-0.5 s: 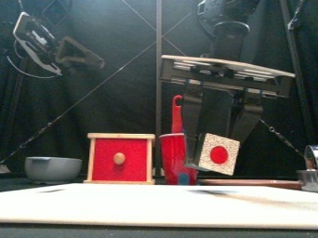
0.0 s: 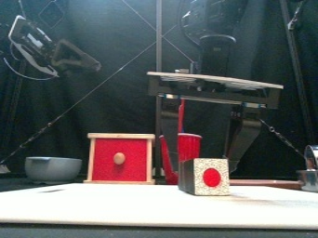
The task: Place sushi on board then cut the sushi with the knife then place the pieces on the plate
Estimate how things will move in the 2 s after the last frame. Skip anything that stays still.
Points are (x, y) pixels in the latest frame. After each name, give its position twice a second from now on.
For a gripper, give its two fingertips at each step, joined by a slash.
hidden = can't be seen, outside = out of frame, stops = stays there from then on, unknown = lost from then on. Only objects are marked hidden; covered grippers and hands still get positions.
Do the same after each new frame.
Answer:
left gripper: (99, 67)/(97, 70) (97, 66)/(95, 69) (96, 67)/(94, 70) (89, 73)/(87, 75) (82, 78)/(80, 80)
right gripper: (175, 172)/(229, 174) (183, 92)/(217, 100) (184, 69)/(189, 66) (176, 91)/(180, 87) (168, 113)/(171, 108)

